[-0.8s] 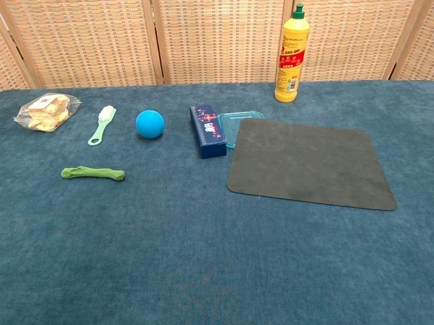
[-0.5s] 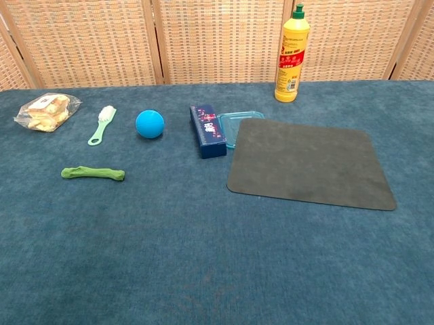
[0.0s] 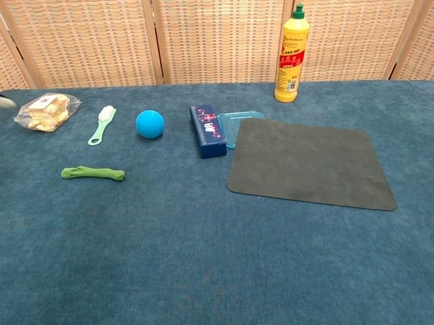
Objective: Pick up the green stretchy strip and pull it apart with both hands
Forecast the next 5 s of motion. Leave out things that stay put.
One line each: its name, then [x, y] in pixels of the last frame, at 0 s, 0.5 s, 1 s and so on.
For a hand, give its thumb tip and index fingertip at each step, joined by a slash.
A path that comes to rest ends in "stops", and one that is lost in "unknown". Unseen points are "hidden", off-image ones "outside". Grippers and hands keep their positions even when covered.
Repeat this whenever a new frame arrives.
green stretchy strip: [93, 173] [93, 173] [93, 174] [92, 175] [93, 171] [113, 150] [184, 124] [252, 109] [278, 110] [289, 115] [291, 116]
left robot hand: [14, 105]/[0, 78] [55, 147]/[56, 130] [80, 174]/[89, 164] [80, 178]/[87, 170] [81, 174]/[86, 167] [101, 158]/[106, 149] [172, 138]/[177, 130] [238, 126]/[244, 122] [261, 128]/[268, 125] [270, 134]/[277, 132] [272, 134]/[281, 133]
right robot hand: outside outside outside outside outside outside outside [393, 118]/[350, 65] [364, 120]/[327, 74] [326, 120]/[296, 87] [321, 114]/[296, 87]

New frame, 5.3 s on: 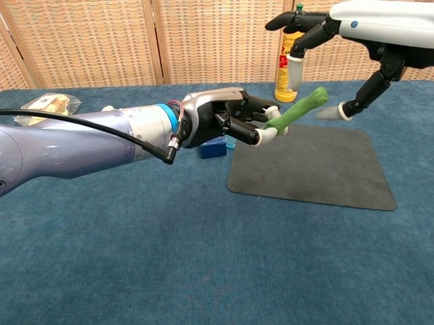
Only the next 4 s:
green stretchy strip: [295, 113] [298, 112] [298, 112] [302, 109] [299, 108] [294, 105] [294, 97] [318, 88] [349, 84]
left robot hand: [276, 131]/[284, 131] [280, 133]/[288, 132] [282, 133]/[290, 132] [283, 133]/[291, 132] [274, 131]/[281, 132] [256, 130]/[263, 131] [231, 128]/[237, 128] [195, 122]/[203, 122] [170, 116]/[178, 115]
right robot hand: [317, 115]/[293, 89] [314, 111]/[298, 92] [311, 110]/[301, 95] [314, 106]/[307, 95] [319, 100]/[313, 90] [327, 91]/[322, 83] [341, 82]/[336, 73] [367, 67]/[362, 59] [382, 56]/[378, 49]

